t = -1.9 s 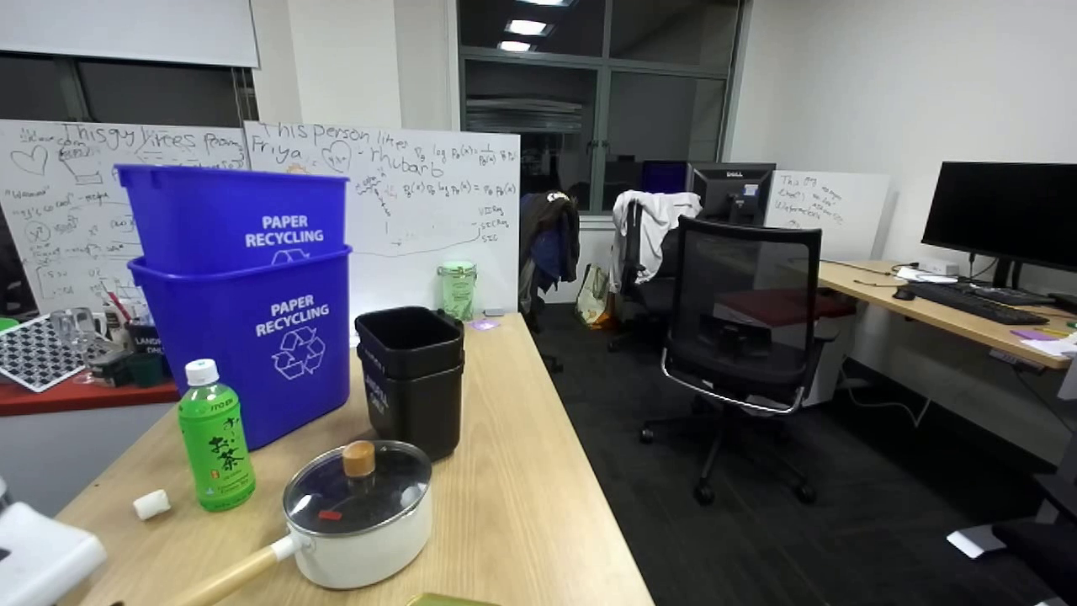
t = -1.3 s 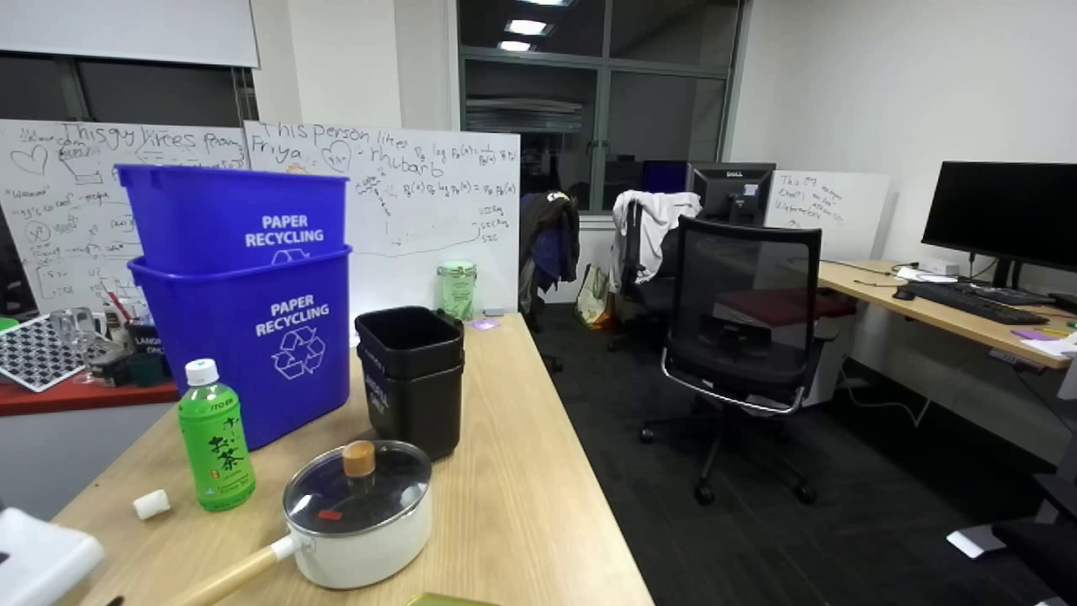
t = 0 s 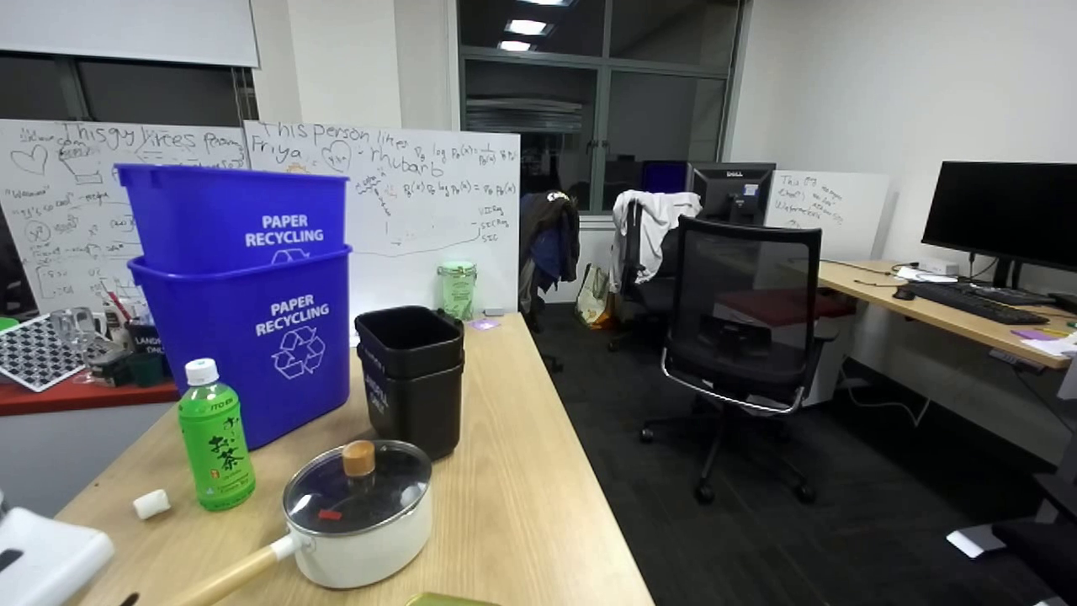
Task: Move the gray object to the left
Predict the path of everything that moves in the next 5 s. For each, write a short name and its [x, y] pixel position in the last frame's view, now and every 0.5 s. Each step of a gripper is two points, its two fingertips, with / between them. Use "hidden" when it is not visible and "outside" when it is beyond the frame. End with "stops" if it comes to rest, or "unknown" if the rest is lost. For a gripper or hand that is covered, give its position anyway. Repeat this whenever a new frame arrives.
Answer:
gray cup: hidden hidden hidden hidden hidden [34, 524] [62, 552] [106, 565] [124, 561] stops
gripper: outside outside outside outside outside outside [42, 537]/[28, 531] [99, 557]/[83, 554] [115, 564]/[63, 557] [144, 522]/[46, 517] [126, 500]/[25, 492]

